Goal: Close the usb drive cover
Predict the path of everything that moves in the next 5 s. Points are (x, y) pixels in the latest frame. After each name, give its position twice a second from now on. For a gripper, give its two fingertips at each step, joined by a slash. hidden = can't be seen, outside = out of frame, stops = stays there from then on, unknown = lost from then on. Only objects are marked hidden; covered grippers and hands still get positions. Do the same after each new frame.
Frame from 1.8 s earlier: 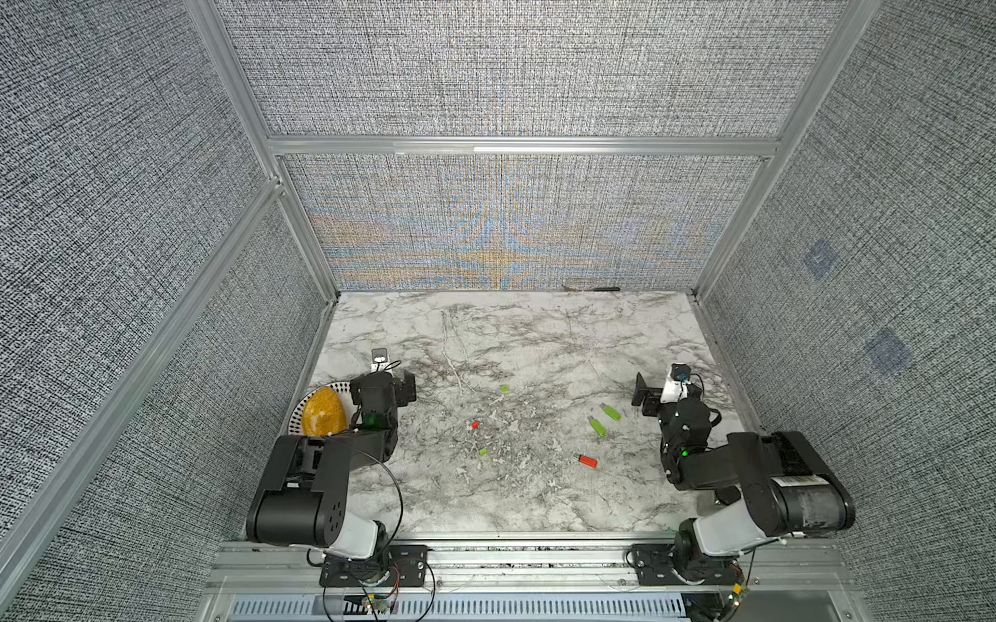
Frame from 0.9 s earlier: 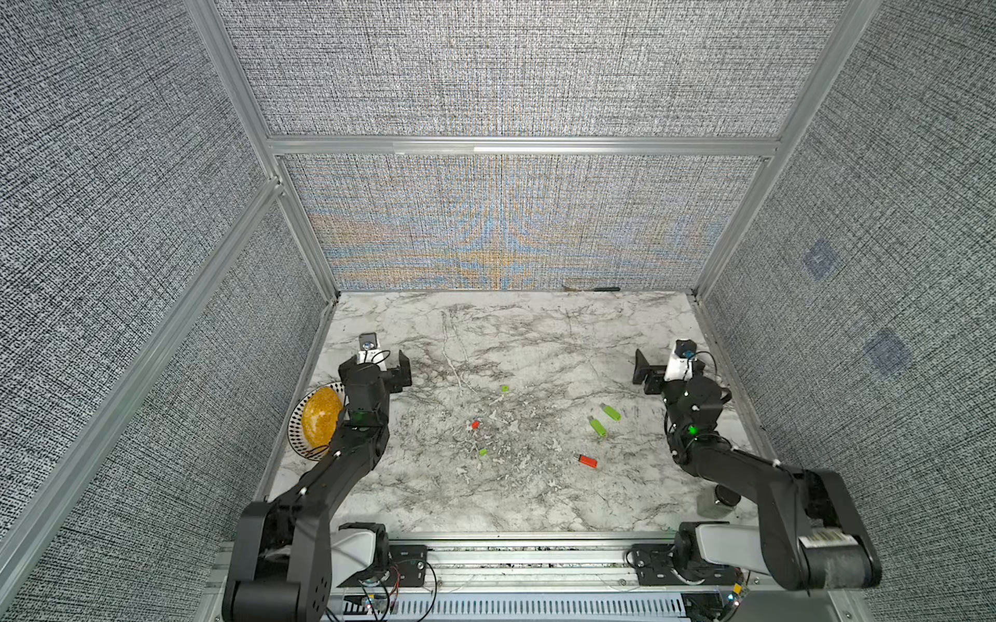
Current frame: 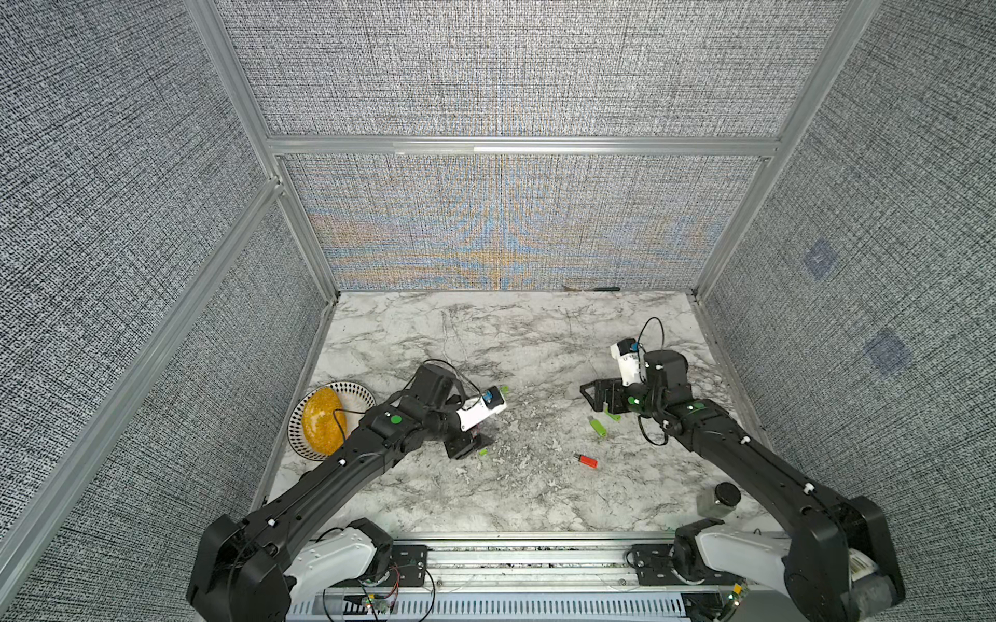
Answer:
green usb cap: (484, 453) hidden hidden hidden hidden hidden hidden hidden (498, 429) stops
robot's left gripper: (481, 415)/(491, 439) (475, 443)/(478, 466) (476, 446)/(479, 463) (479, 448)/(481, 457) (481, 452)/(482, 454) (479, 454)/(480, 457) (479, 451)/(480, 459) (481, 452)/(481, 455) (496, 424)/(496, 427) stops
robot's right gripper: (582, 388)/(612, 385) (583, 394)/(614, 393) (581, 393)/(612, 393) (580, 392)/(612, 394) (581, 393)/(612, 394) (584, 397)/(617, 398) (586, 396)/(619, 396) (586, 401)/(617, 401) (593, 422)/(611, 420) (592, 428)/(606, 425) (591, 426)/(602, 423)

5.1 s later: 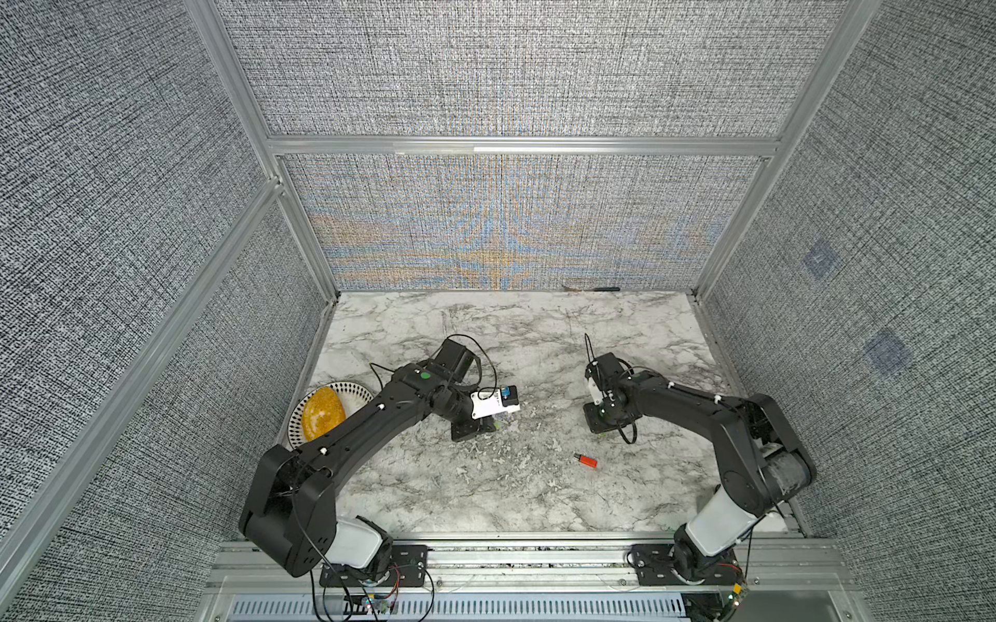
green usb cap: (496, 429) (496, 429) (503, 406) (510, 396) (514, 395) (515, 398) (515, 398) stops
green usb drive: hidden hidden hidden (562, 393) (546, 392) (532, 392) stops
robot's left gripper: (493, 426)/(493, 429) (492, 425)/(492, 428) (495, 403)/(496, 406) (505, 393)/(506, 395) (512, 395)/(513, 396) (513, 399)/(514, 400) (513, 398)/(514, 399) (513, 397)/(514, 398) (515, 395)/(516, 396) stops
robot's right gripper: (591, 427)/(603, 424) (594, 427)/(601, 426) (588, 404)/(595, 400) (576, 396)/(578, 387) (549, 389)/(549, 381) (541, 392)/(540, 384) (533, 391)/(532, 383) stops

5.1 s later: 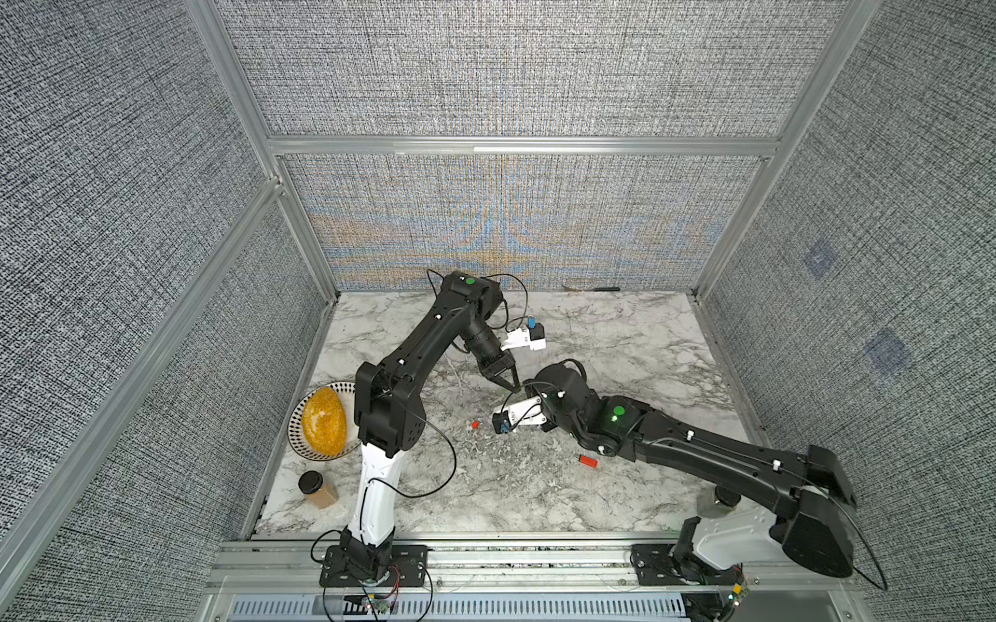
green usb cap: (518, 390) (514, 390) (512, 394) (512, 395) (509, 398) (510, 398) (509, 398) (504, 402) (498, 407) (504, 406) (523, 396)
green usb drive: (524, 389) (521, 387) (520, 391) (521, 392) (520, 395) (520, 396) (519, 397) (513, 399) (506, 403) (512, 401) (531, 389)
robot's left gripper: (518, 389)/(518, 391) (514, 389)/(514, 390) (511, 393)/(511, 394) (508, 396)/(508, 398) (504, 400)/(504, 402) (507, 399)/(507, 402) (506, 399)/(507, 401) (502, 401)/(503, 403) (493, 408)/(494, 410) (492, 413)/(492, 416) (519, 398)/(519, 400)
robot's right gripper: (526, 390)/(524, 382) (518, 390)/(516, 382) (521, 392)/(519, 382) (540, 393)/(543, 367) (554, 399)/(559, 386) (528, 400)/(530, 388) (526, 397)/(526, 395) (519, 398)/(519, 395) (507, 405)/(507, 401) (503, 408)/(503, 405) (521, 406)/(523, 387)

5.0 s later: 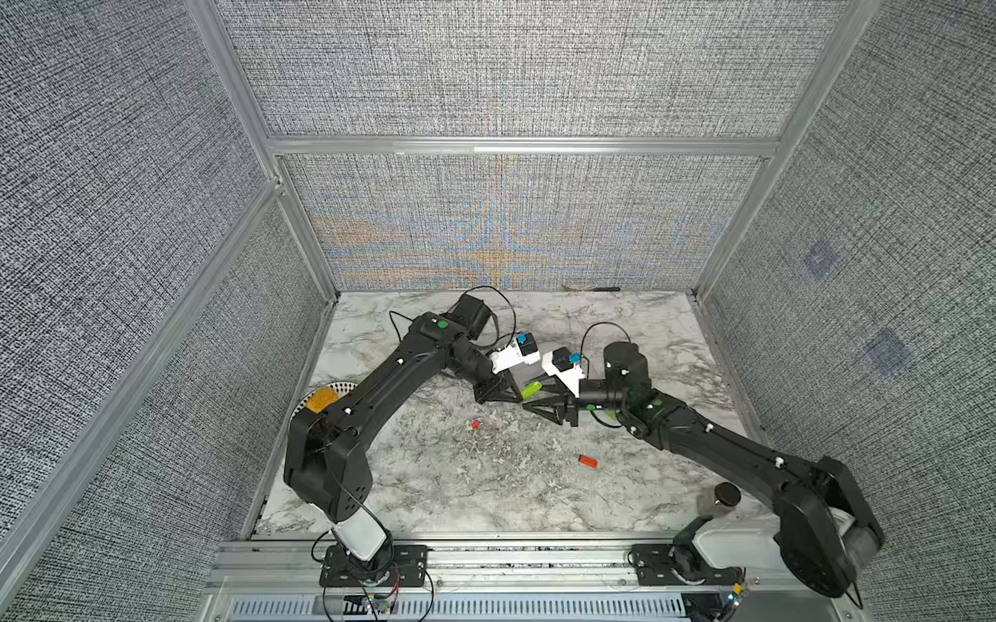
green usb cap: (524, 395) (537, 393) (554, 389) stops
green usb drive: (532, 389) (543, 387) (560, 384) stops
robot's left gripper: (519, 397)/(520, 399) (532, 398)/(533, 399) (551, 394)/(553, 394) (547, 394)/(552, 395) (540, 382)/(550, 385) (516, 383)/(524, 389) (453, 384)/(474, 399) (464, 398)/(476, 418) (465, 411)/(475, 429) (468, 420)/(474, 432) (471, 424)/(475, 432)
robot's right gripper: (523, 405)/(526, 385) (581, 384)/(603, 369) (596, 382)/(622, 377) (599, 382)/(626, 378) (599, 383)/(625, 379) (591, 384)/(616, 381) (573, 394)/(596, 388) (567, 415)/(591, 407) stops

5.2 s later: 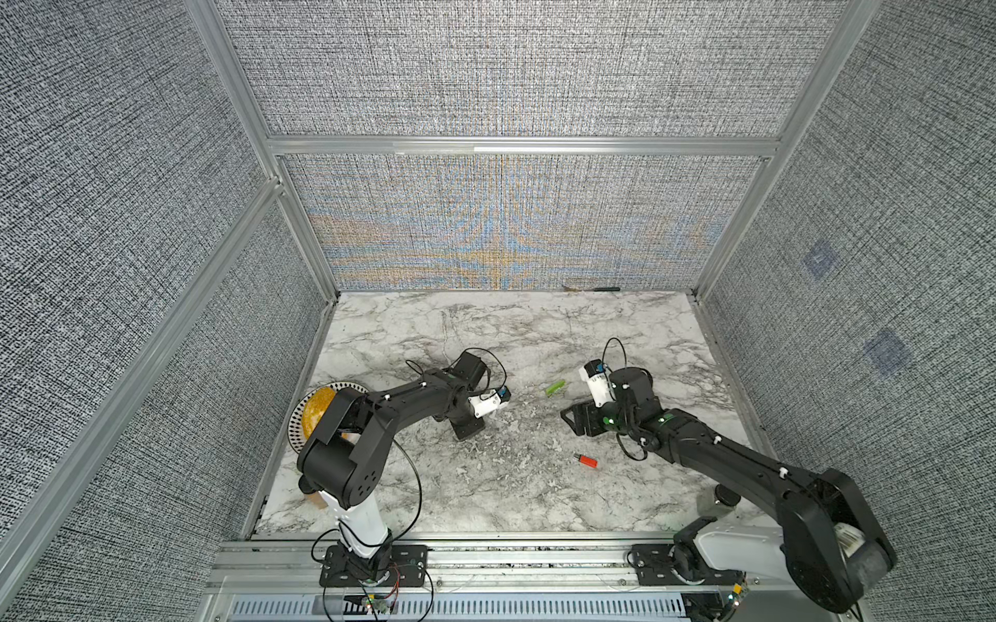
red usb drive: (587, 460) (587, 460) (587, 460) (587, 460) (587, 460) (587, 460) hidden hidden hidden (563, 412) hidden
robot's left gripper: (472, 425)/(475, 432) (471, 425)/(475, 432) (471, 426)/(474, 432) (473, 428)/(474, 430) (482, 409)/(483, 411) (494, 402)/(495, 404) (492, 406)/(493, 408) (491, 406)/(492, 409) (491, 406)/(492, 408) (499, 402)/(500, 404) (503, 404)/(503, 406)
robot's right gripper: (561, 414)/(585, 406) (561, 414)/(586, 406) (562, 416)/(587, 408) (563, 416)/(587, 408) (572, 420)/(598, 414) (575, 458)/(599, 451) (576, 468)/(593, 462) (581, 470)/(592, 465) (581, 469)/(588, 466) (564, 424)/(570, 419) (565, 414)/(567, 406)

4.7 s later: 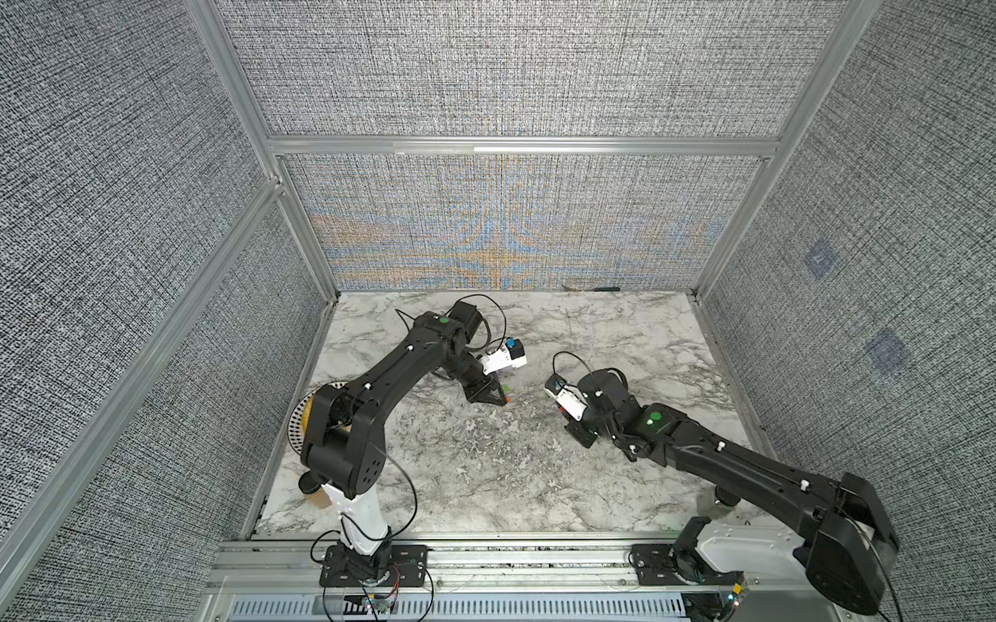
red usb drive: (563, 412) hidden hidden (524, 403) (526, 401) (528, 401) (526, 403) (526, 402) (528, 399) (528, 396) (528, 391)
robot's left gripper: (503, 401)/(504, 403) (505, 405)/(506, 406) (510, 405)/(511, 406) (513, 406)/(513, 407) (513, 407)/(514, 408) (513, 407)/(514, 408) (515, 406)/(515, 407) (517, 405)/(517, 406) (520, 401)/(521, 402) (520, 399)/(521, 400) (522, 392)/(522, 393)
robot's right gripper: (564, 413)/(569, 407) (559, 413)/(560, 404) (543, 407)/(543, 399) (535, 404)/(535, 396) (533, 404)/(533, 396) (534, 403)/(534, 396) (532, 403)/(531, 396) (531, 402)/(530, 394) (533, 399)/(532, 391) stops

